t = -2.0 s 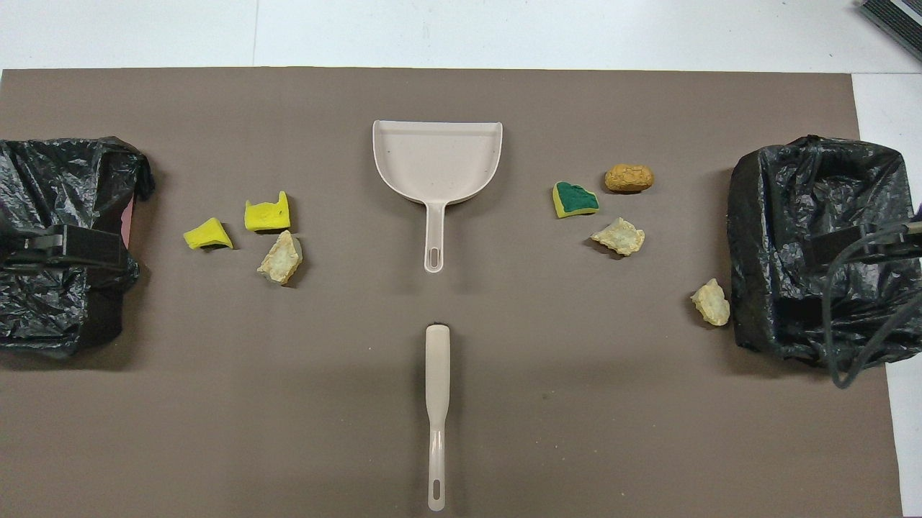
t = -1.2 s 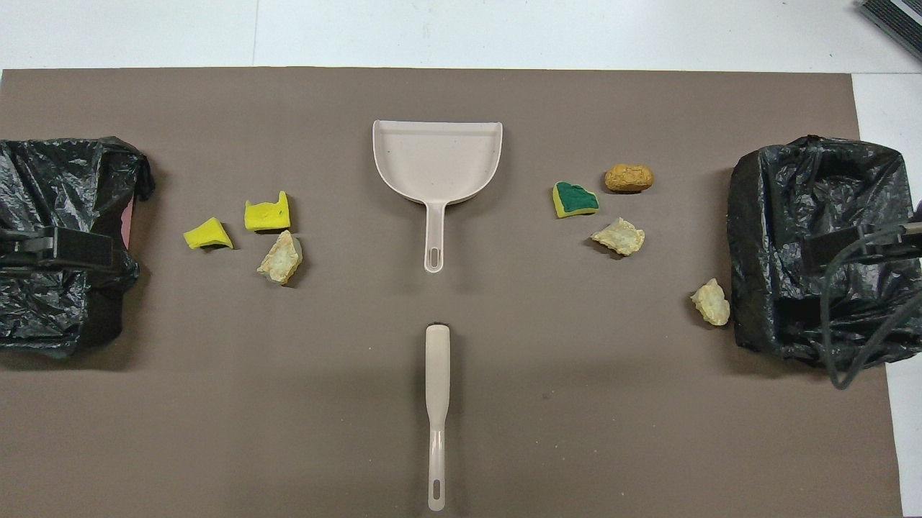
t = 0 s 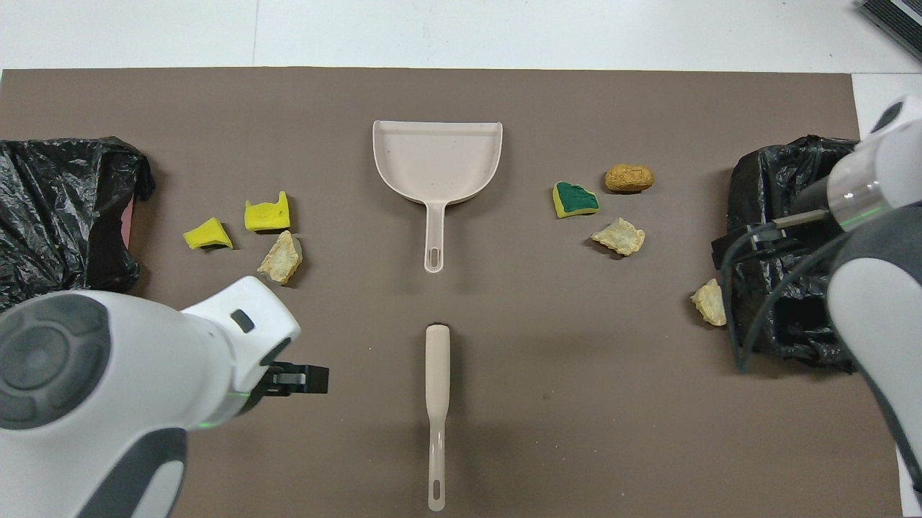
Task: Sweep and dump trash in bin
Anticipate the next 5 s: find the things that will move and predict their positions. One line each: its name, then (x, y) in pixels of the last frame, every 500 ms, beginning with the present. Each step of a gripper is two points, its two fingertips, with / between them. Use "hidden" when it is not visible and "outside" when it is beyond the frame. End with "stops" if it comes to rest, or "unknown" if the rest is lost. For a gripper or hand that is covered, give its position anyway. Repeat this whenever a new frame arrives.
beige dustpan: (436, 170) (436, 170) (436, 170) (436, 170) (436, 170) (438, 169) (449, 157) (462, 153) (453, 220) (452, 263) (449, 274)
beige hand brush: (436, 410) (436, 410) (436, 410) (436, 410) (436, 410) (429, 410) (397, 408) (302, 382) (191, 295) (161, 252) (194, 250)
robot's left gripper: (312, 380)/(240, 379) (395, 419)/(330, 418) (450, 445)/(393, 444) (453, 451)/(402, 450) (452, 456)/(411, 456) (437, 456)/(422, 456) (408, 451)/(392, 450) (305, 444)/(287, 445) (185, 350)/(167, 353) (163, 293)/(146, 295) (193, 292)/(178, 293)
robot's right gripper: (782, 246)/(712, 258) (661, 210)/(598, 218) (561, 203)/(504, 204) (486, 210)/(432, 206) (451, 221)/(417, 222) (452, 231)/(419, 232) (460, 230)/(443, 231) (501, 216)/(483, 222) (522, 260)/(509, 273) (534, 276)/(528, 294) (526, 273)/(523, 290)

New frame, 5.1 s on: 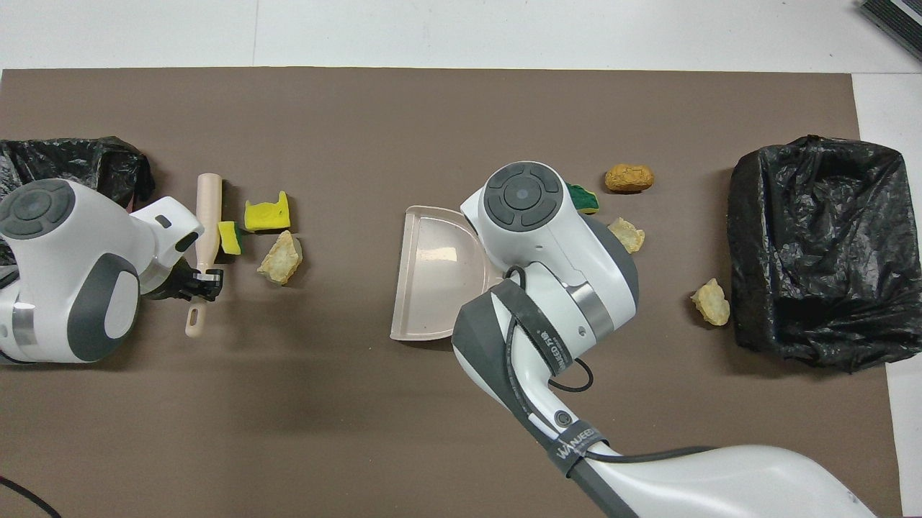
beige dustpan: (448, 276) (437, 268) (431, 265) (431, 265) (445, 256) (512, 240) (633, 242) (766, 238) (889, 213) (913, 212) (909, 217)
beige hand brush: (205, 250) (291, 276) (368, 302) (358, 288) (313, 291) (333, 340) (375, 368) (376, 368) (378, 375) stops
small yellow sponge piece: (228, 237) (312, 262) (403, 291) (411, 289) (428, 271) (499, 260) (619, 259) (747, 257) (867, 231) (884, 229) (850, 233)
large notched yellow sponge piece: (268, 214) (335, 225) (439, 261) (431, 270) (449, 252) (521, 235) (638, 235) (764, 234) (892, 211) (908, 211) (900, 217)
pale bread chunk: (281, 259) (328, 287) (390, 313) (397, 310) (412, 291) (483, 281) (603, 285) (728, 281) (839, 250) (850, 246) (809, 260)
robot's left gripper: (208, 293)/(193, 294) (284, 317)/(269, 317) (371, 348)/(357, 347) (368, 331)/(354, 334) (325, 339)/(310, 344) (341, 384)/(326, 387) (386, 412)/(370, 415) (389, 412)/(374, 415) (391, 418)/(373, 420) (380, 375)/(326, 389) (266, 331)/(207, 338)
robot's right gripper: (523, 270)/(521, 288) (513, 261)/(512, 278) (508, 257)/(507, 274) (507, 256)/(507, 273) (524, 241)/(524, 259) (602, 218)/(604, 236) (721, 212)/(726, 230) (861, 222)/(866, 241) outside outside outside

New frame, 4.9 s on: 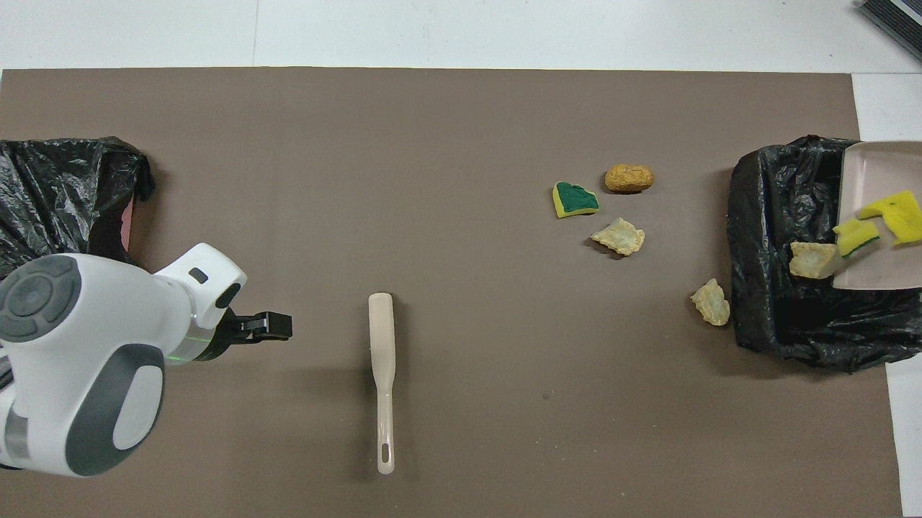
beige dustpan: (908, 216) (912, 221) (917, 217) (919, 211) (921, 207) (916, 202) (842, 201) (735, 191) (657, 162) (555, 147) (479, 170)
small yellow sponge piece: (856, 236) (825, 220) (820, 217) (820, 217) (820, 217) (820, 217) hidden (820, 217) hidden (820, 217) (820, 217)
large notched yellow sponge piece: (897, 216) (910, 219) hidden hidden hidden hidden hidden hidden hidden (867, 268) (867, 268)
pale bread chunk: (814, 260) (790, 258) (785, 258) (785, 258) (785, 258) (785, 258) (785, 258) (785, 258) hidden (785, 258) (785, 258)
robot's left gripper: (286, 331)/(227, 341) (193, 320)/(127, 324) (156, 270)/(85, 277) (101, 252)/(20, 260) (100, 260)/(17, 268) stops
robot's right gripper: outside outside outside outside outside outside outside (851, 192)/(847, 214) (748, 200)/(735, 217) (598, 219)/(579, 226) (485, 243)/(468, 244)

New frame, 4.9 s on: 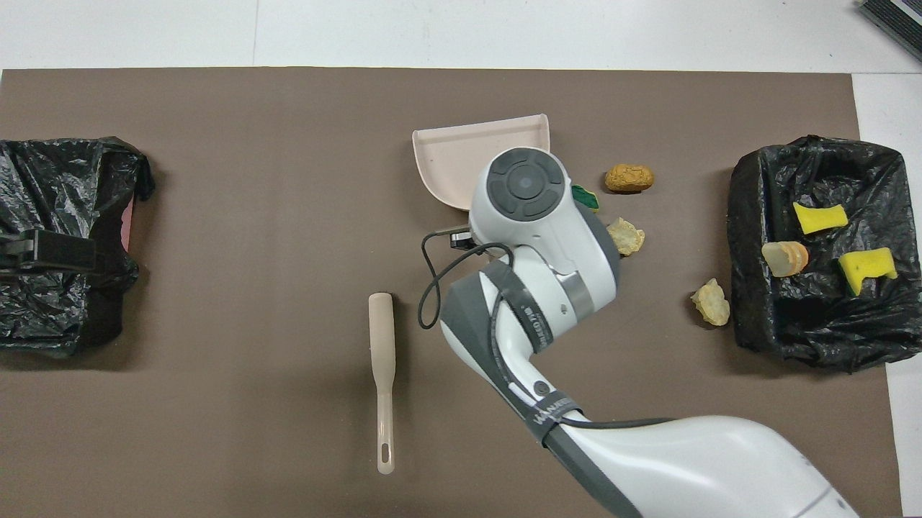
beige dustpan: (484, 171) (458, 167) (449, 165) stops
robot's left gripper: (95, 263)/(12, 271) (95, 263)/(12, 271) (95, 263)/(12, 271) (95, 263)/(12, 271) (101, 263)/(17, 270) (223, 210)/(149, 214) (316, 194)/(249, 199) (385, 172)/(326, 185) (442, 186)/(388, 201) (482, 221)/(431, 232) (462, 221)/(435, 226)
robot's right gripper: (501, 242)/(483, 244) (463, 233)/(443, 234) (484, 221)/(430, 223) (482, 272)/(422, 275) (442, 348)/(382, 351) (419, 405)/(363, 412) (412, 418)/(370, 426) (403, 425)/(366, 430) (403, 428)/(368, 431) (396, 428)/(379, 429) (396, 431)/(380, 431)

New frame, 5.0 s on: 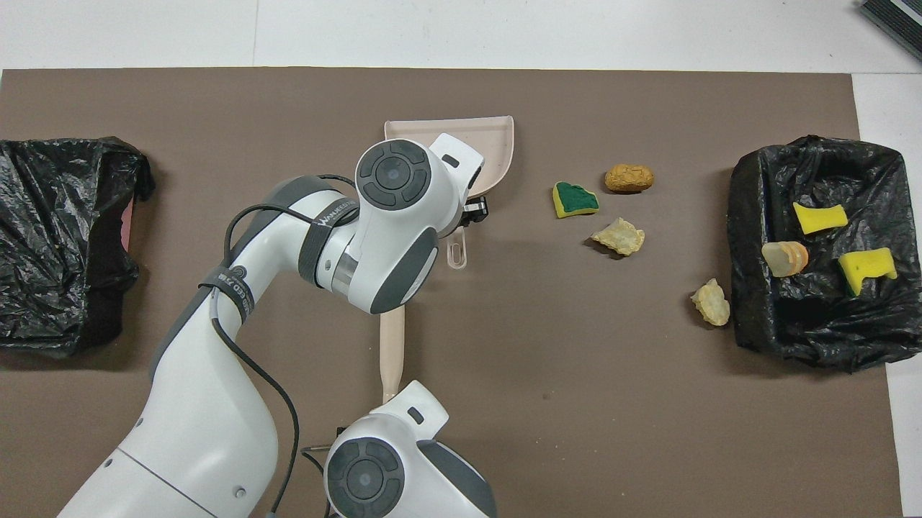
beige dustpan: (449, 165) (443, 166) (416, 169) (370, 188) (309, 238) (305, 248) (329, 239) (329, 238) (329, 237) (331, 238) (347, 245)
beige hand brush: (390, 380) (411, 392) (465, 378) (538, 352) (638, 336) (698, 353) (689, 356) (625, 332) (636, 303) (677, 267) (665, 220)
bread chunk with striped orange crust: (710, 302) (710, 302) (710, 302) (710, 302) (710, 302) (710, 302) (707, 301) (659, 290) hidden (645, 286) (645, 286)
robot's left gripper: (463, 220)/(434, 226) (463, 227)/(443, 231) (432, 225)/(414, 227) (331, 209)/(312, 204) (244, 278)/(230, 265) (231, 294)/(222, 279) (260, 291)/(248, 276) (272, 305)/(242, 269) (271, 303)/(247, 274) (260, 288)/(251, 274) (278, 288)/(270, 272)
robot's right gripper: (396, 430)/(381, 430) (402, 456)/(386, 453) (451, 451)/(436, 446) (523, 390)/(508, 384) (635, 382)/(619, 377) (697, 405)/(679, 400) (690, 408)/(674, 403) (630, 385)/(614, 385) (646, 359)/(628, 359) (695, 312)/(678, 312) (698, 267)/(684, 272)

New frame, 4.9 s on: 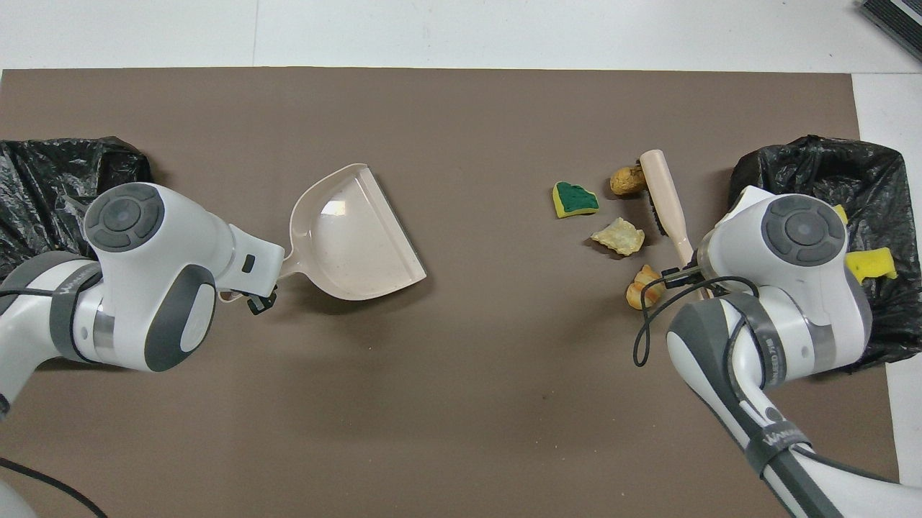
beige dustpan: (341, 242) (371, 260) (396, 275) stops
beige hand brush: (673, 220) (632, 217) (608, 212) (624, 206) (549, 235) (483, 262) (512, 257) (621, 252) (679, 309) (678, 338) (640, 310)
green and yellow sponge piece: (575, 200) (547, 212) (526, 222) (523, 224) (493, 246) (437, 290) (417, 307) stops
golden brown nugget: (628, 180) (586, 185) (554, 188) (549, 188) (495, 204) (409, 242) (380, 284) stops
pale bread chunk: (619, 237) (603, 245) (591, 252) (591, 252) (591, 252) hidden hidden (591, 252) stops
bread chunk with striped orange crust: (645, 286) (645, 286) (645, 286) (645, 286) hidden (645, 286) hidden (645, 286) (645, 286) (645, 286) (613, 279)
robot's left gripper: (269, 286)/(261, 270) (290, 298)/(283, 282) (317, 312)/(311, 295) (320, 318)/(314, 301) stops
robot's right gripper: (696, 272)/(681, 276) (659, 273)/(645, 277) (645, 257)/(630, 262) (652, 254)/(638, 259) (574, 277)/(561, 283) (501, 317)/(488, 323) (533, 310)/(518, 314) (633, 302)/(617, 302) (677, 364)/(661, 359) (675, 394)/(659, 389) (641, 361)/(626, 359)

